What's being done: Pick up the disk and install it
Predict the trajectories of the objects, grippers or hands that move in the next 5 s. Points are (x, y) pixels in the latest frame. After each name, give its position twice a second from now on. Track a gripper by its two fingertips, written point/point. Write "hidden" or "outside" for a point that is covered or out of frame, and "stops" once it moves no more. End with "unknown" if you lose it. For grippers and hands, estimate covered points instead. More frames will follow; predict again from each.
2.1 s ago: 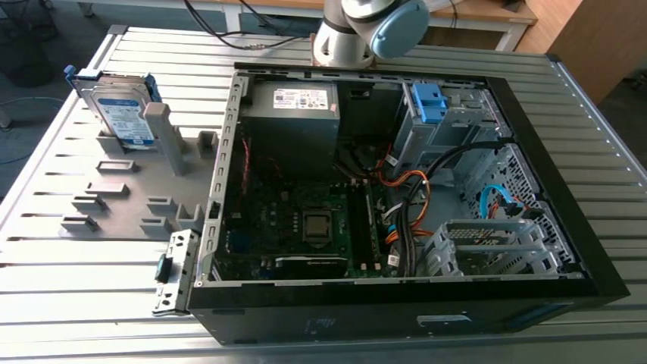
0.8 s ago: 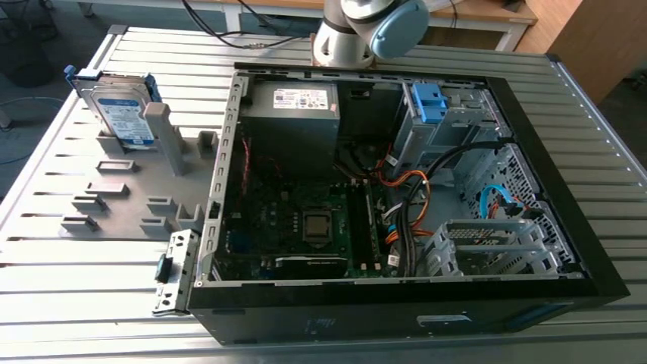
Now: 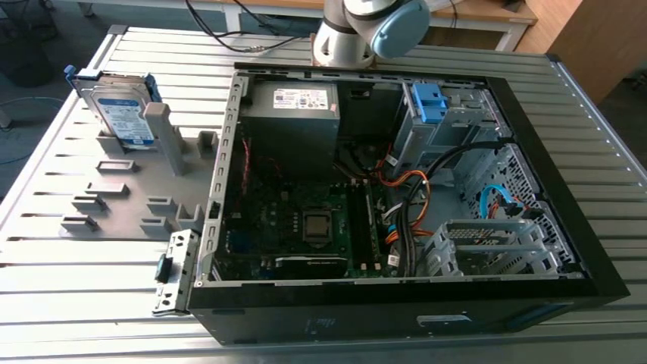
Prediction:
gripper: outside outside outside outside outside outside outside (3, 78)/(3, 78) (25, 80)/(25, 80) (47, 82)/(46, 82) (68, 85)/(68, 84)

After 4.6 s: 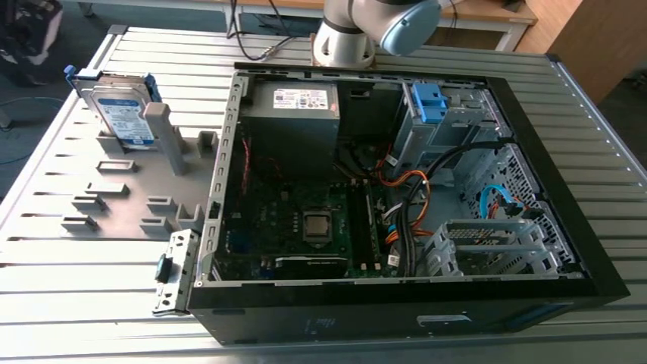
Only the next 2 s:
gripper: (51, 82)/(50, 82) (73, 86)/(73, 86) (97, 89)/(96, 89) (103, 91)/(102, 91) (96, 89)/(95, 89)

